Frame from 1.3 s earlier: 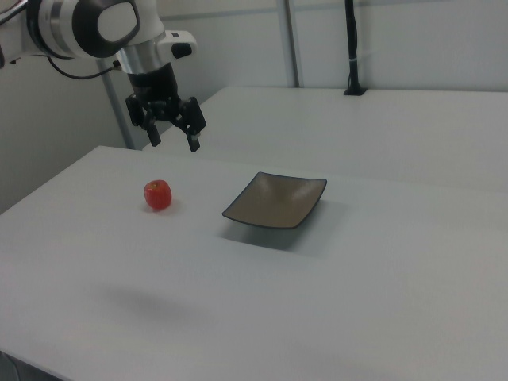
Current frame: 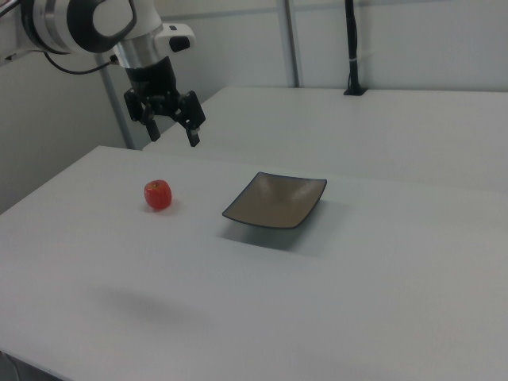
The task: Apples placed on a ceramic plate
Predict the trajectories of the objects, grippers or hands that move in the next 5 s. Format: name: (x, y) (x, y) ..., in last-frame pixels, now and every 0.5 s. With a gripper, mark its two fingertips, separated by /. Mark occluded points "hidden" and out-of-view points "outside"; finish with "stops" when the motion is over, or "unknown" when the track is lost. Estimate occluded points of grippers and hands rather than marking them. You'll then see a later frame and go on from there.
red apple: (158, 195) (158, 195) (158, 195) (158, 195) (158, 195) (158, 195) (158, 195) (158, 193) (157, 191) (157, 189) (156, 155)
gripper: (195, 144)/(159, 140) (182, 130)/(144, 125) (161, 108)/(126, 104) (160, 125)/(130, 123) (163, 154)/(136, 153) (169, 173)/(143, 172) (172, 182)/(146, 181) (173, 190)/(147, 189) (169, 193)/(150, 193) (169, 190)/(150, 189) (166, 146)/(146, 144)

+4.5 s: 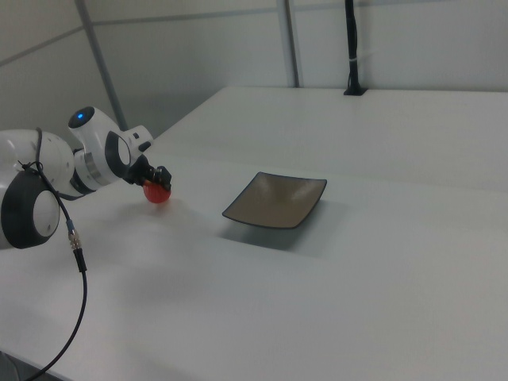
red apple: (157, 189) (156, 153) (171, 139) (210, 160) (249, 181) (267, 192) (271, 196) stops
gripper: (169, 188)/(150, 188) (165, 143)/(146, 141) (192, 131)/(168, 129) (247, 151)/(222, 150) (270, 178)/(247, 176) (285, 196)/(262, 195) (288, 194)/(262, 193) (285, 154)/(253, 152) (238, 129)/(207, 118) (185, 146)/(159, 132) (190, 150)/(156, 141)

